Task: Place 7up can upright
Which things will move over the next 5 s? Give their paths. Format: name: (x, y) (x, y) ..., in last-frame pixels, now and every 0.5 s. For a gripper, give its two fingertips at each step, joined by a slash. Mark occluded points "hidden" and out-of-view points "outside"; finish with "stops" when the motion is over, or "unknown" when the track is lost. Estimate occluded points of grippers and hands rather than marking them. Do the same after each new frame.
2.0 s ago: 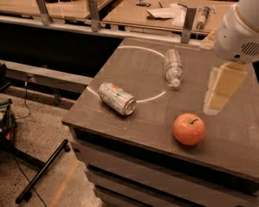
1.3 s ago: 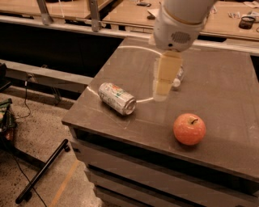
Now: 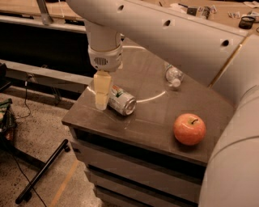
silver 7up can: (117, 99) (117, 99) (116, 99) (113, 99) (107, 99) (102, 94) (108, 80) (109, 78) (110, 75) (111, 70) (113, 66)
robot gripper with yellow fingers: (101, 108)/(119, 67) (96, 110)/(124, 74) (98, 108)/(122, 82) (99, 105)/(116, 87) (93, 104)/(110, 87) (88, 99)/(105, 82) (94, 84)/(110, 69) (95, 81)/(110, 67) (97, 77)/(112, 62) (100, 72)/(113, 57) (104, 67)/(115, 51)

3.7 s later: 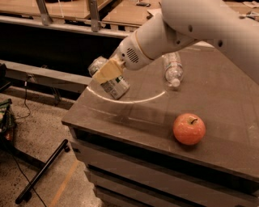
silver 7up can: (109, 78) (110, 73) (112, 69) (114, 67) (116, 68) (118, 70) (120, 72) (121, 73) (122, 75) (123, 78) (124, 80)
robot gripper with yellow fingers: (95, 80)/(110, 66) (98, 75)/(112, 60) (101, 70)/(114, 55) (105, 67)/(115, 52) (107, 68)/(118, 56) (110, 70)/(120, 58) (112, 73)/(122, 60) (114, 75)/(123, 62) (115, 78)/(124, 63) (116, 81)/(125, 65) (116, 82)/(125, 67)

